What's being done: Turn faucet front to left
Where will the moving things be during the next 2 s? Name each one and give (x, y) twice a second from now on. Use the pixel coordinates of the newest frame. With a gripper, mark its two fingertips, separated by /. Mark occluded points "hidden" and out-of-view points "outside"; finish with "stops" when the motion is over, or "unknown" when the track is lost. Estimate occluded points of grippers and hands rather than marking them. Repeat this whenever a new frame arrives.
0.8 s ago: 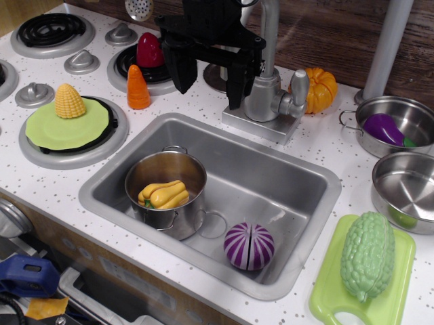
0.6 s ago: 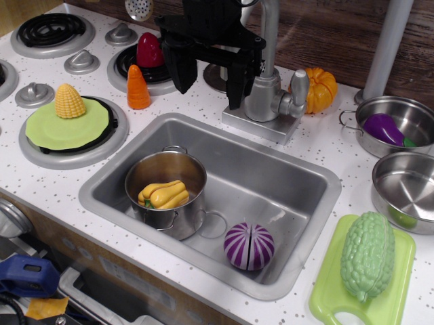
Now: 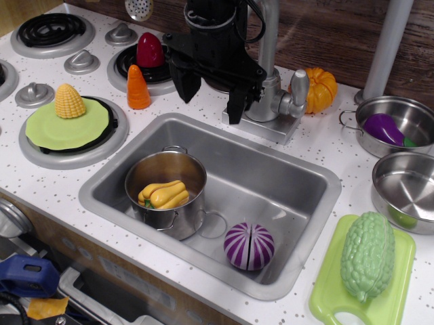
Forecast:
grey faucet spout: (251, 28) (248, 26) (241, 21) (237, 16) (236, 12)
black gripper: (187, 103)/(234, 124) (181, 82)/(226, 103) (180, 62)/(223, 81) (181, 46)/(212, 61) (185, 31)/(203, 43)

